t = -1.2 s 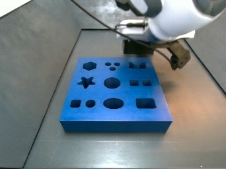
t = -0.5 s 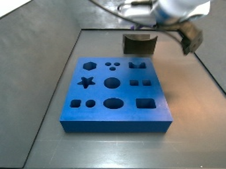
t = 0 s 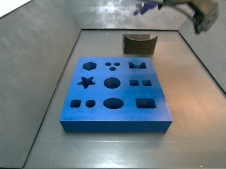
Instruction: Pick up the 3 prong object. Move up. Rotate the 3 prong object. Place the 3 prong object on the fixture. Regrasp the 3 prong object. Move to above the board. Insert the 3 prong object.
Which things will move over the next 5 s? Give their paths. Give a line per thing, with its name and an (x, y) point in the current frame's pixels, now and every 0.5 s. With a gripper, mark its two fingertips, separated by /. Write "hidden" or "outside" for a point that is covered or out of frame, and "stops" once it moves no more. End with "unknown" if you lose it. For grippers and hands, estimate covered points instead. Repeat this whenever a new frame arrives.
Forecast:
purple three-prong peg: (150, 5) hidden hidden hidden (107, 1) (106, 4) (108, 11) (116, 17) (116, 22) (117, 23) (113, 28)
gripper: (155, 9)/(143, 10) outside outside outside outside outside outside (128, 6)/(111, 5) (127, 19)/(111, 18) (129, 20)/(112, 19) (122, 27)/(105, 26)

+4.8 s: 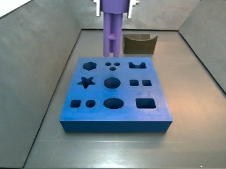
purple three-prong peg: (113, 23) (112, 36) (112, 36) (112, 36) (112, 36) (112, 37) (111, 36) (116, 35) (114, 34) (112, 41) (110, 49)
gripper: (123, 19)/(106, 18) (120, 38)/(105, 35) (116, 40)/(105, 36) (114, 40)/(105, 34) (112, 38)/(104, 33) (108, 38)/(100, 33) (110, 38)/(102, 33) (116, 37)/(107, 33) (114, 37)/(105, 32) (111, 39)/(103, 33) (105, 52)/(98, 46)

